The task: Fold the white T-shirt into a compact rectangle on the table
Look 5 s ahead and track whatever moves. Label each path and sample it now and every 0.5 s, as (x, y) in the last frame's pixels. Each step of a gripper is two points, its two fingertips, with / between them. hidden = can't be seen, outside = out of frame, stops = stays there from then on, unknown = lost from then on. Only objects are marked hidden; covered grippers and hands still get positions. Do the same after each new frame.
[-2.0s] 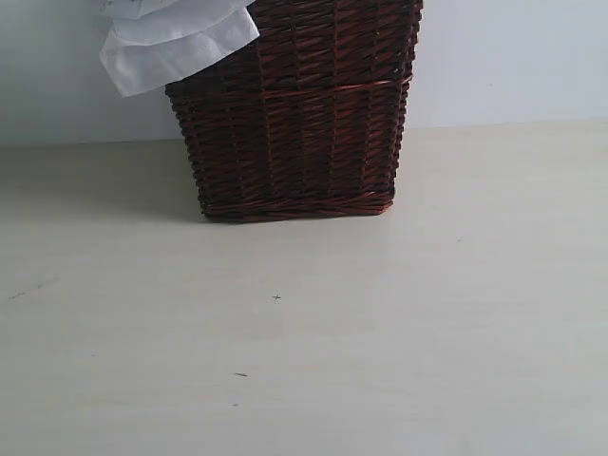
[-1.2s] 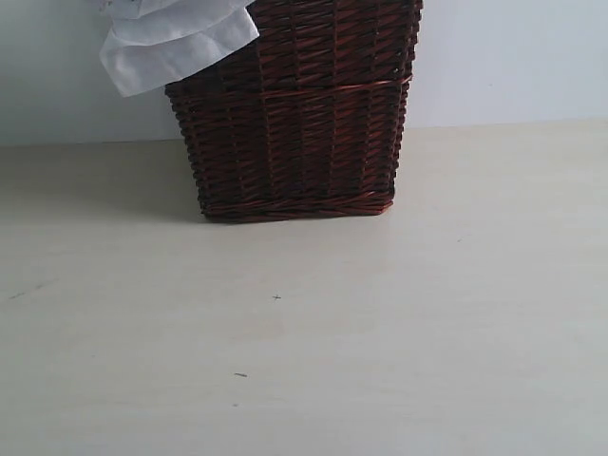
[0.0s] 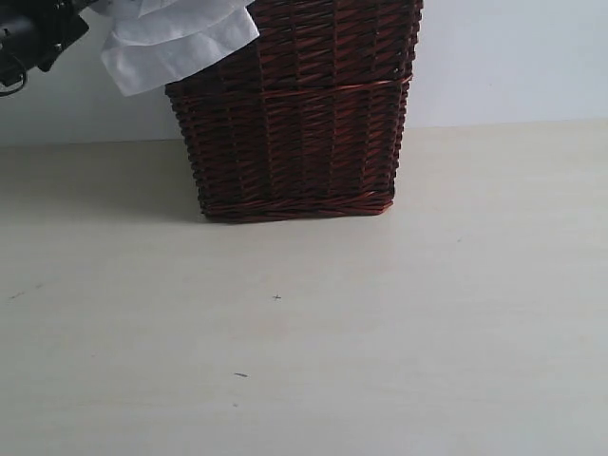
white T-shirt with red lettering: (171, 38) (174, 40) (177, 38) (158, 38) (43, 8) hidden hidden (39, 356) (138, 192) (244, 145) (248, 244)
robot's left gripper: (91, 25)/outside outside outside outside outside outside outside outside outside outside outside

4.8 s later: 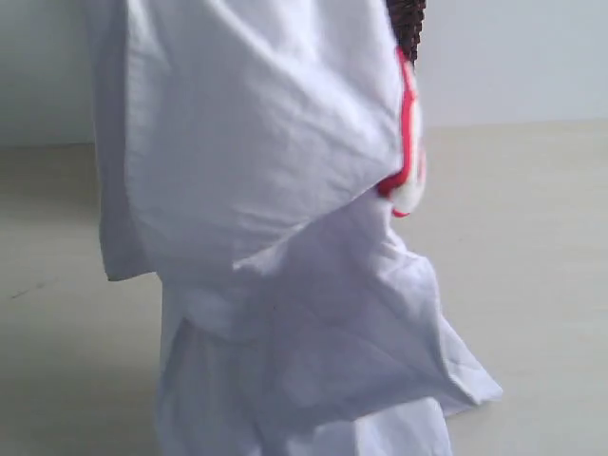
white T-shirt with red lettering: (271, 214) (214, 290) (219, 300) (225, 309) (218, 309) (195, 295) (171, 280) (160, 244) (166, 195) (168, 197) (169, 199)
robot's left gripper: outside (67, 55)/(67, 54) (19, 208)/(46, 170) (2, 296)/(33, 261) (44, 291)/(75, 263) (65, 211)/(66, 208) (55, 83)/(55, 80) outside outside outside outside
robot's right gripper: outside outside outside outside outside outside outside outside outside outside (377, 252)/(394, 218)

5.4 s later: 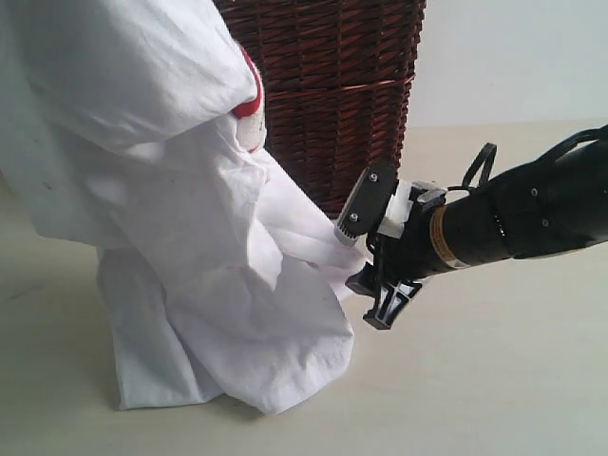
white T-shirt with red lettering: (169, 199) (169, 199) (182, 188) (248, 138) (315, 127) (347, 266) (323, 378) (321, 379) (311, 374) (322, 375) (337, 374)
robot's left gripper: outside outside outside outside outside (165, 168)/(166, 166) (165, 286)/(169, 278) (122, 232)/(133, 200) (87, 148)/(92, 110) (45, 9)/outside (148, 188)/(177, 180)
robot's right gripper: (352, 286)/(373, 243) (343, 283)/(356, 256) (393, 213)/(394, 211) (499, 46)/(501, 44) outside (573, 114)/(574, 111) outside outside (570, 329)/(576, 317) (496, 325)/(496, 325) (513, 279)/(513, 279)

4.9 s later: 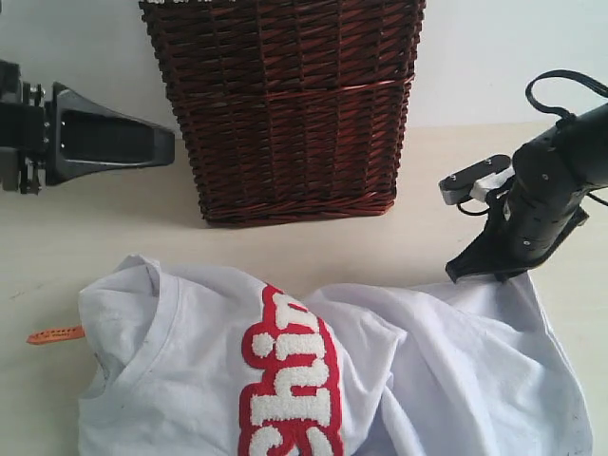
white T-shirt with red lettering: (333, 375) (344, 372) (344, 371) (344, 365) (348, 363) (370, 370) (399, 386) (389, 388) (376, 385) (340, 376) (312, 366)
robot's left gripper: (156, 157)/(181, 154) (121, 273)/(159, 263) (120, 285)/(159, 282) (205, 275)/(207, 275) (224, 247)/(225, 248) (246, 253)/(246, 261) (213, 418)/(241, 441) (135, 423)/(165, 422) (148, 400)/(150, 400) (128, 278)/(130, 278) (112, 166)/(139, 169)
robot's right gripper: (503, 284)/(504, 284) (501, 280)/(501, 280) (491, 279)/(491, 279) (489, 279)/(489, 279) (488, 279)/(488, 279) stops

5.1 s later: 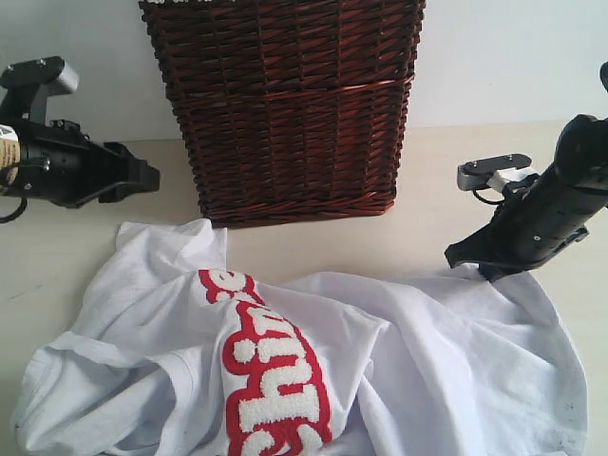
white T-shirt with red lettering: (304, 363) (304, 363) (304, 363) (304, 363) (301, 361) (290, 355) (278, 348) (270, 344) (268, 344) (304, 332) (301, 331)
robot's left gripper: (134, 185)/(165, 185) (160, 210)/(161, 210) outside (117, 243)/(142, 246) (136, 272)/(154, 274) (88, 228)/(108, 231) (101, 218)/(129, 220) (106, 405)/(149, 446) (129, 422)/(130, 423) (63, 210)/(83, 215) (40, 160)/(82, 163)
robot's right gripper: (485, 279)/(485, 279) (458, 239)/(458, 238) (459, 210)/(460, 210) (465, 217)/(465, 217) (460, 216)/(460, 215) (459, 206)/(459, 206) (465, 254)/(474, 250) (466, 272)/(476, 268) (464, 268)/(474, 264) (463, 262)/(473, 258) (437, 285)/(447, 280)

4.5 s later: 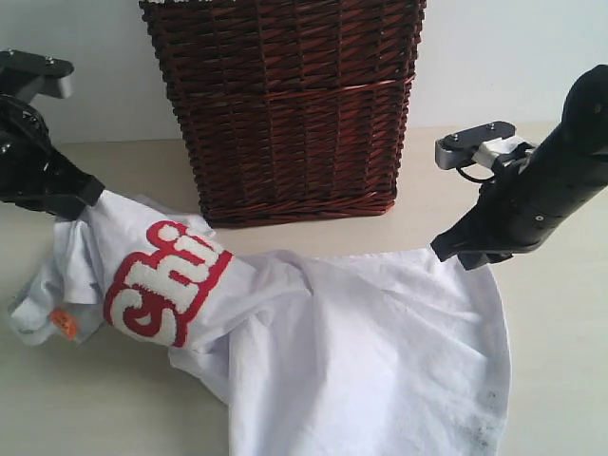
white T-shirt with red lettering: (304, 333) (301, 331) (299, 331) (299, 330) (300, 328) (303, 327) (307, 325) (283, 311) (271, 300) (274, 313) (275, 318)
robot's left gripper: (71, 209)/(83, 213) (44, 171)/(86, 174) (29, 203)/(73, 202) (28, 201)/(73, 199) (53, 262)/(96, 263) (88, 328)/(125, 346) (147, 335)/(176, 347) (117, 232)/(121, 232) (105, 206)/(109, 206) (40, 172)/(78, 168) (121, 372)/(150, 401)
robot's right gripper: (463, 264)/(473, 260) (442, 279)/(451, 275) (299, 350)/(319, 311) (226, 339)/(247, 296) (276, 280)/(277, 278) (317, 213)/(318, 211) (303, 233)/(314, 217) (239, 352)/(250, 319) (329, 359)/(342, 323) (345, 334)/(356, 301) (338, 287)/(353, 254)

